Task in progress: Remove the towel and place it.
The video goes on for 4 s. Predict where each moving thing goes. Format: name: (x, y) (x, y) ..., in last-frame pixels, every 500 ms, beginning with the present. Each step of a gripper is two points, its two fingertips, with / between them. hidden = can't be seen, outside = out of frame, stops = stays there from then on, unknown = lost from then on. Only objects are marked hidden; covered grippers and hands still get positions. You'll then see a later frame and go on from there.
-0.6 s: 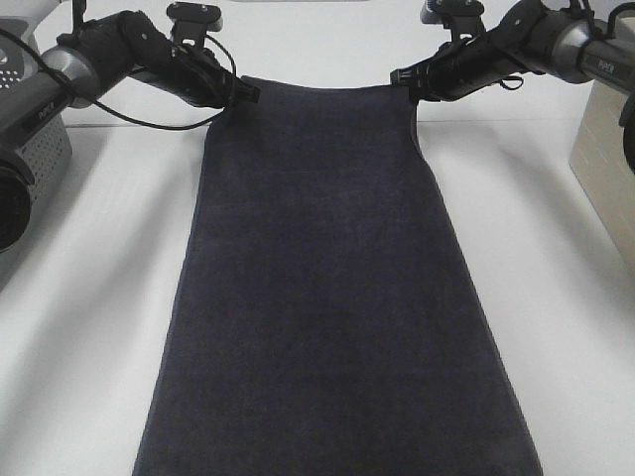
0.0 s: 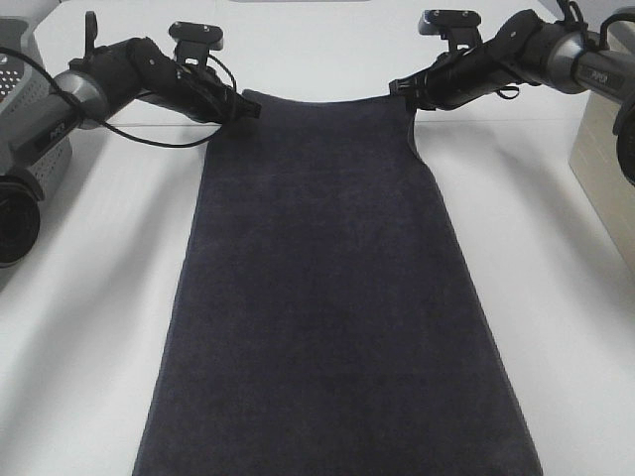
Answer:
left gripper: (260, 109)/(255, 115) (253, 100)/(225, 98) (246, 91)/(198, 83) outside outside outside outside outside outside
right gripper: (392, 89)/(401, 97) (399, 84)/(426, 87) (405, 79)/(449, 77) outside outside outside outside outside outside

